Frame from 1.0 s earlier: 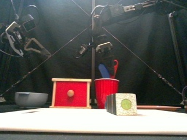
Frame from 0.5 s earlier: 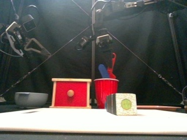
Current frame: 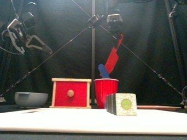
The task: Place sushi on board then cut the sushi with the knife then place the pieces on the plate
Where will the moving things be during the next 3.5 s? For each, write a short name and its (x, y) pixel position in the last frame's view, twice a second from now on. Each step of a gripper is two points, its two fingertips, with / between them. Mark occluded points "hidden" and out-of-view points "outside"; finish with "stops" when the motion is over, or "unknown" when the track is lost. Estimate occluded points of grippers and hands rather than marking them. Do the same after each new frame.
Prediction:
red plastic knife: (112, 58) (115, 47) (118, 38) (121, 45) (117, 53) (112, 56) (110, 61) (109, 63)
left gripper: (52, 52)/(51, 54) (54, 44)/(53, 45) (57, 36)/(56, 37) (62, 29)/(61, 32) (69, 28)/(70, 38) (80, 43)/(80, 53) (85, 59)/(83, 67) (88, 63)/(85, 70)
right gripper: (115, 47)/(117, 46) (122, 37)/(124, 37) (130, 31)/(131, 31) (137, 40)/(138, 40) (135, 48)/(136, 48) (130, 50)/(132, 50) (128, 54)/(129, 54) (127, 56)/(129, 56)

